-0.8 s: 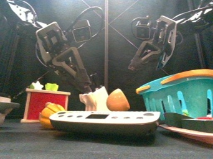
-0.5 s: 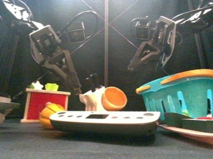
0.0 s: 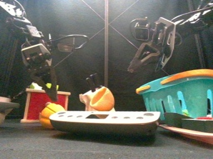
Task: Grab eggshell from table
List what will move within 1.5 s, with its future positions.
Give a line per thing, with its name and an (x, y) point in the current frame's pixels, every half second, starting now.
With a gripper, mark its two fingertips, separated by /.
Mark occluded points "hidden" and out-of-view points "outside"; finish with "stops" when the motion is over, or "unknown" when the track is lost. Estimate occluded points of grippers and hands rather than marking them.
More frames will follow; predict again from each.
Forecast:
orange eggshell half: (102, 100) (109, 98) (128, 98) (143, 99)
left gripper: (54, 101)/(57, 100) (45, 110)/(50, 106) (43, 114)/(49, 109) (46, 112)/(52, 108)

